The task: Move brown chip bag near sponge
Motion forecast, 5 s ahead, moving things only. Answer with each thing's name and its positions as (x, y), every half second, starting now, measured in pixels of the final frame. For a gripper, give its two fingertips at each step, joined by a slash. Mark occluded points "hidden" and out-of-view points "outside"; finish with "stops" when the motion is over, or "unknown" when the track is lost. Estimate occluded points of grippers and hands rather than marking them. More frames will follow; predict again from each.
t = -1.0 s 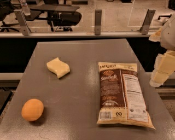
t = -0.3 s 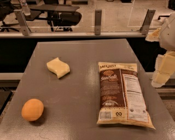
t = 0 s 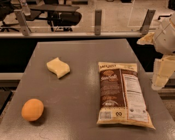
brown chip bag: (122, 95) (122, 95) (122, 95) (122, 95) (122, 95) (121, 93) (120, 90) (108, 83) (97, 78) (88, 83) (81, 89)
robot gripper: (137, 43)/(155, 89) (121, 54)/(150, 97) (110, 63)/(147, 102) (105, 70)/(145, 101) (104, 79)/(144, 100) (111, 85)/(133, 96) (115, 86)/(124, 92) (105, 80)/(110, 84) (92, 75)/(97, 79) (84, 79)/(89, 84) (78, 84)/(83, 89)

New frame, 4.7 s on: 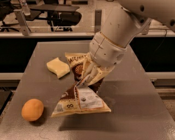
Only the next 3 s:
brown chip bag: (84, 85) (79, 91) (77, 91) (79, 85) (81, 81) (83, 78) (83, 78)
robot gripper: (81, 81)/(86, 85) (76, 86)/(81, 91) (74, 86)/(79, 92) (76, 80)/(81, 86) (77, 73)/(84, 83) (77, 64)/(90, 85) (74, 52)/(99, 91)

